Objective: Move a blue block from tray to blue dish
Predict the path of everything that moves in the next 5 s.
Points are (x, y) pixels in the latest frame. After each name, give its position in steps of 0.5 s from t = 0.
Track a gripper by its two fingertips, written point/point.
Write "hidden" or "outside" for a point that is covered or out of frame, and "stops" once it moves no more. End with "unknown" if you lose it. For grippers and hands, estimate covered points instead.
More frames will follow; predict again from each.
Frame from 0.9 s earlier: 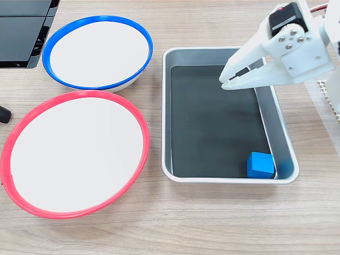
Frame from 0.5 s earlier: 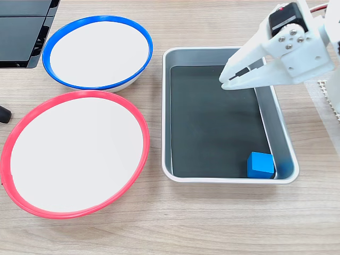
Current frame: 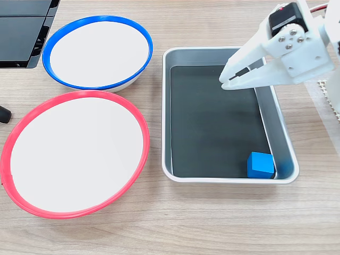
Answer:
blue block: (260, 165) (260, 165) (260, 165) (260, 165) (260, 165) (263, 161) (266, 155) (269, 150) (300, 135) (238, 67) hidden
white robot gripper: (220, 81)/(223, 87) (220, 81)/(223, 87) (237, 51)/(239, 57) (235, 93)/(249, 99) (250, 137)/(286, 143) (254, 146)/(292, 151) (254, 147)/(288, 153) (253, 148)/(284, 154) (281, 129)/(320, 145) (221, 57)/(256, 79) outside

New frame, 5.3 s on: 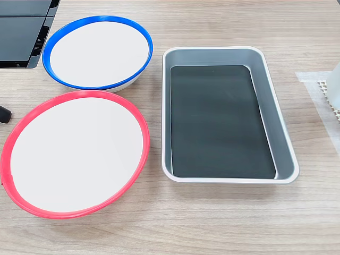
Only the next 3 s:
white robot gripper: outside outside (128, 45)/(72, 11) outside (219, 83)/(222, 90) (221, 88)/(224, 94) (221, 88)/(224, 94)

